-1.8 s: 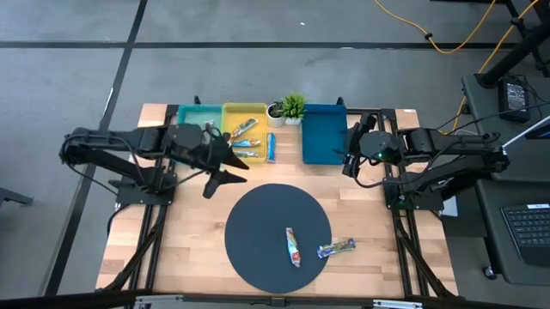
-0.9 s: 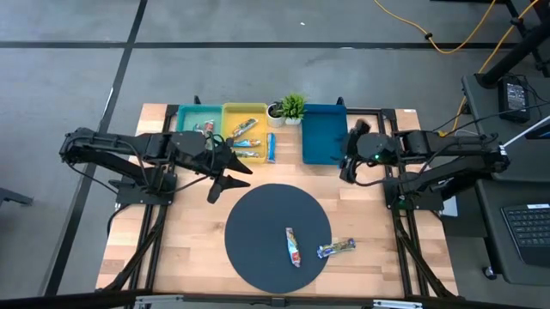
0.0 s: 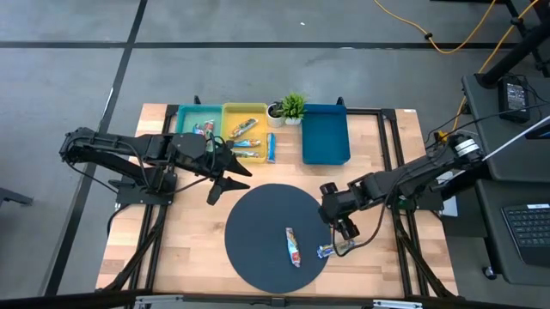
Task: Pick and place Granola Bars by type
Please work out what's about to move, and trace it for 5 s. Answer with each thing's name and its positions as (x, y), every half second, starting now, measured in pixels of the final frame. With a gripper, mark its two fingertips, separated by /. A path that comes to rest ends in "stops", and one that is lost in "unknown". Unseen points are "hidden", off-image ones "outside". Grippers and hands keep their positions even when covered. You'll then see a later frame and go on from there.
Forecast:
robot's left gripper: (252, 176)/(250, 187) (252, 176)/(250, 187) (252, 177)/(250, 187) (252, 176)/(250, 187) (254, 165)/(254, 176) (253, 160)/(254, 171) (252, 162)/(253, 172) stops
robot's right gripper: (330, 227)/(323, 212) (329, 226)/(323, 211) (329, 226)/(323, 211) (328, 226)/(322, 211) (330, 226)/(324, 211) (335, 240)/(330, 225) (338, 253)/(335, 237) (340, 255)/(338, 239) (340, 252)/(338, 238) (340, 245)/(339, 242) (340, 246)/(340, 244)

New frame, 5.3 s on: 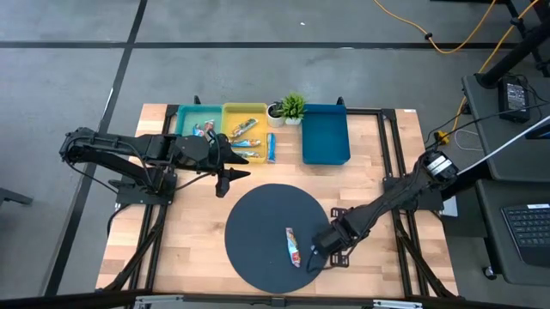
purple and green granola bar: (329, 244) (304, 221) (302, 191) (309, 154) (317, 125) (319, 120) (320, 125) (322, 131) (321, 131) (320, 131) (322, 138)
robot's left gripper: (249, 163)/(250, 173) (249, 163)/(250, 173) (249, 163)/(250, 173) (248, 160)/(249, 170) (244, 150)/(248, 159) stops
robot's right gripper: (334, 244)/(334, 241) (310, 225)/(311, 222) (304, 198)/(305, 195) (314, 156)/(315, 154) (320, 124)/(320, 121) (318, 118)/(319, 116) (320, 121)/(321, 119) (325, 135)/(325, 133) (324, 135)/(325, 133) (321, 135)/(322, 133) (326, 140)/(327, 138)

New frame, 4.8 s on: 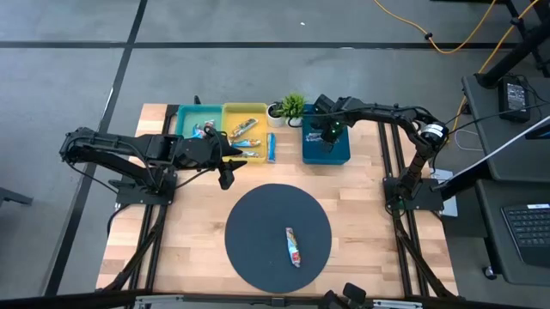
robot's right gripper: (326, 140)/(327, 138) (325, 141)/(327, 135) (314, 126)/(319, 118) (284, 133)/(286, 123) (275, 156)/(276, 145) (271, 160)/(272, 144) (268, 164)/(271, 148) (268, 161)/(271, 145) (269, 160)/(273, 146) (276, 156)/(277, 150) (283, 142)/(284, 138)

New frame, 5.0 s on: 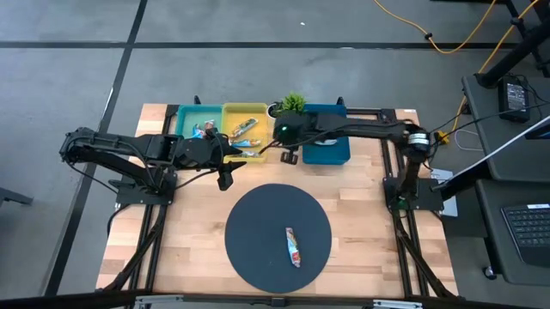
blue granola bar: hidden (290, 142) (301, 161) (309, 166) (319, 141) (325, 137) (326, 142) stops
robot's left gripper: (243, 152)/(246, 162) (243, 152)/(246, 162) (243, 153)/(246, 162) (243, 153)/(246, 162) (244, 156)/(247, 165) (244, 155)/(247, 165) (243, 149)/(247, 158) (241, 145)/(246, 154) (240, 144)/(245, 153) (249, 167)/(250, 178) (271, 204)/(267, 215)
robot's right gripper: (283, 142)/(284, 138) (293, 150)/(291, 146) (314, 172)/(310, 169) (316, 173)/(312, 170) (313, 149)/(312, 145) (319, 139)/(321, 136) (324, 144)/(326, 141) (324, 146)/(325, 143) (319, 140)/(324, 130) (314, 144)/(318, 133) (315, 181)/(315, 168)

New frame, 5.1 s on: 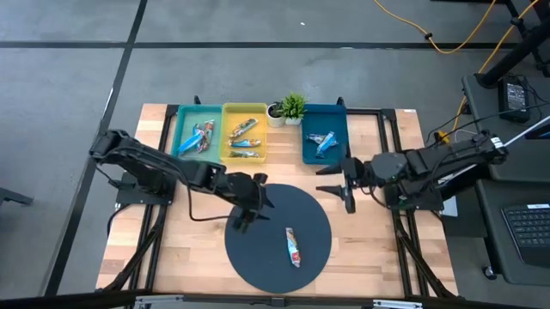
red and blue granola bar: (293, 247) (293, 247) (293, 247) (293, 247) (294, 247) (295, 246) (297, 243) (304, 227) (289, 216) (268, 207) (266, 212)
robot's left gripper: (274, 208)/(270, 219) (294, 208)/(291, 219) (292, 220)/(287, 234) (291, 223)/(285, 237) (294, 226)/(288, 239) (290, 233)/(289, 236) (291, 233)/(291, 233) (301, 215)/(301, 215) (290, 204)/(290, 204) (279, 203)/(279, 203) (268, 202)/(266, 213)
robot's right gripper: (317, 186)/(316, 173) (319, 195)/(318, 181) (321, 198)/(319, 184) stops

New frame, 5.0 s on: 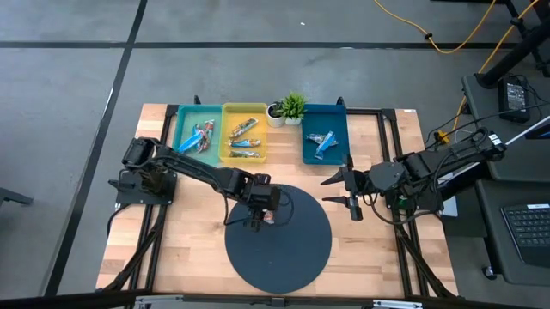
red and blue granola bar: (266, 212) (266, 213) (265, 215) (270, 212) (278, 207) (293, 194) (283, 153) (266, 105) (237, 78) (220, 82) (212, 88)
robot's left gripper: (268, 202)/(266, 213) (269, 199)/(262, 211) (272, 202)/(264, 212) (270, 205)/(265, 212) (277, 204)/(277, 204) (295, 189)/(295, 189) (294, 160)/(294, 161) (267, 102)/(267, 103) (242, 78)/(242, 78) (216, 77)/(217, 78) (208, 96)/(209, 96)

